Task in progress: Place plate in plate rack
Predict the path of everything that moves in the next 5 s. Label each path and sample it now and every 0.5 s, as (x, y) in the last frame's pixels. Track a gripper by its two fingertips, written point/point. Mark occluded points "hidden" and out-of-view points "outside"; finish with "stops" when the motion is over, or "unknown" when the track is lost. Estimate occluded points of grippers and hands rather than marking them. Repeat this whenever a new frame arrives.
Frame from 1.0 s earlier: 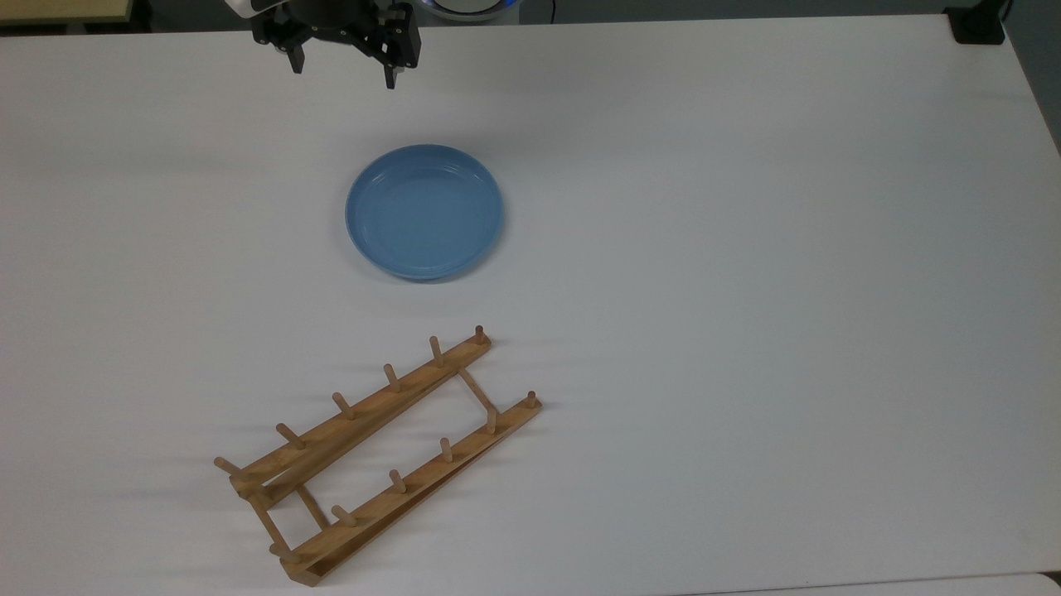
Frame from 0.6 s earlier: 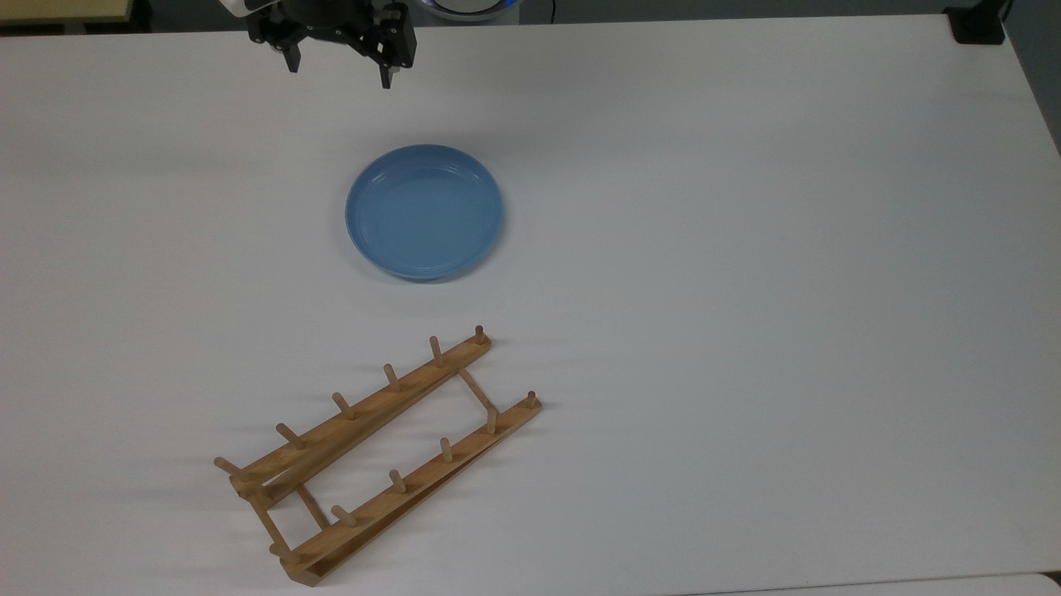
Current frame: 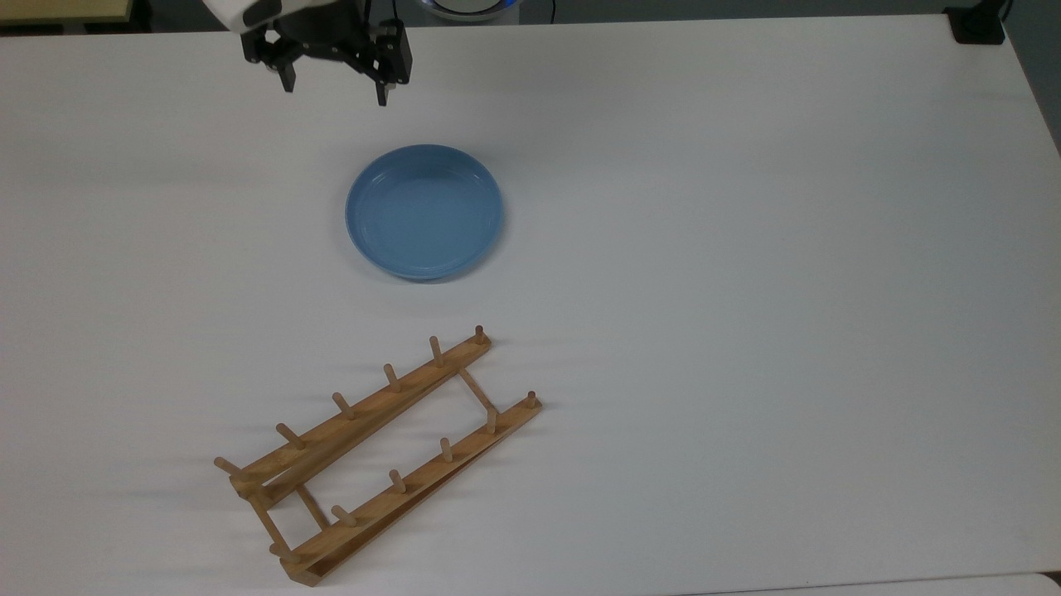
blue plate: (424, 212) (424, 212) (423, 212) (419, 213) (421, 216) (406, 204) (391, 193) (419, 263) (454, 311) (468, 337) (471, 345)
gripper: (296, 86)/(381, 99) (278, 146)/(356, 148) (284, 197)/(347, 192) (329, 226)/(356, 222) (349, 228)/(358, 226) (321, 195)/(327, 194) (265, 162)/(271, 162) (326, 219)/(332, 220) (374, 254)/(380, 256) (398, 290)/(403, 291) (402, 300)/(407, 301)

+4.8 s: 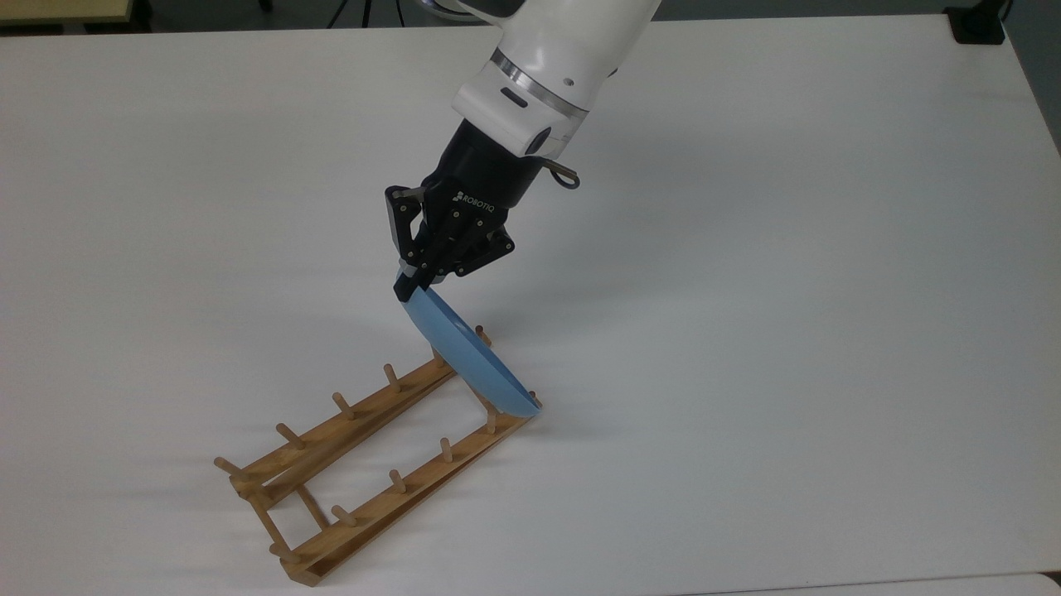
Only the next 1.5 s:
gripper: (402, 297)/(407, 299) (406, 308)/(411, 309) (396, 303)/(441, 316) (408, 287)/(489, 315)

